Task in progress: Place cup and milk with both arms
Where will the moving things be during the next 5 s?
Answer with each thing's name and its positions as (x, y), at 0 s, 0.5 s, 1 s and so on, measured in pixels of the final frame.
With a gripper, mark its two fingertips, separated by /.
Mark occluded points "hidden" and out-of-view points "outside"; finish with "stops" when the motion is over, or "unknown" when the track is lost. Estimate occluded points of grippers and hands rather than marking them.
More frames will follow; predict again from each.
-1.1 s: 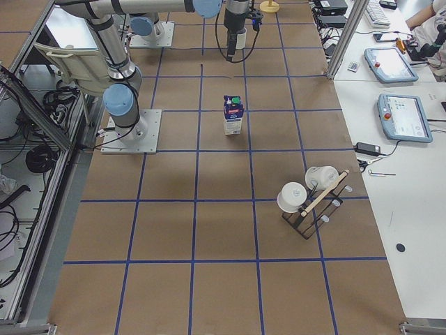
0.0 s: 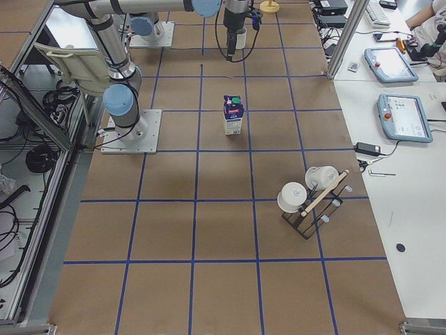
white mug: (239, 38) (239, 38) (239, 38) (239, 38) (239, 38) hidden hidden hidden (262, 37) (269, 53) (270, 62)
left gripper: (230, 61)/(231, 55) (230, 61)/(231, 55) (231, 61)/(231, 55) (231, 61)/(231, 55) (231, 62)/(232, 56) (236, 76)/(237, 69) (239, 87)/(240, 80) (236, 96)/(237, 88) (234, 104)/(235, 96) (233, 104)/(234, 98) (237, 102)/(237, 97)
right gripper: outside outside outside outside outside outside outside outside (261, 31)/(263, 28) (268, 46)/(269, 43) outside

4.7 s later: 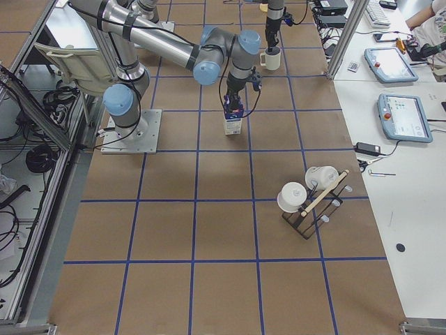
blue and white milk carton: (233, 115) (239, 113) (245, 112) (250, 110) (260, 103) (268, 94) (273, 82) (273, 79) stops
white mug: (272, 59) (270, 63) (268, 67) (266, 71) stops
left gripper: (233, 104)/(233, 98) (239, 101)/(239, 96) (244, 98)/(244, 93) (250, 95)/(250, 91) (260, 88)/(260, 84) (268, 79)/(268, 75) (273, 68)/(273, 64) (274, 65)/(274, 60) (271, 64)/(271, 59) (266, 63)/(267, 58) (261, 63)/(263, 56)

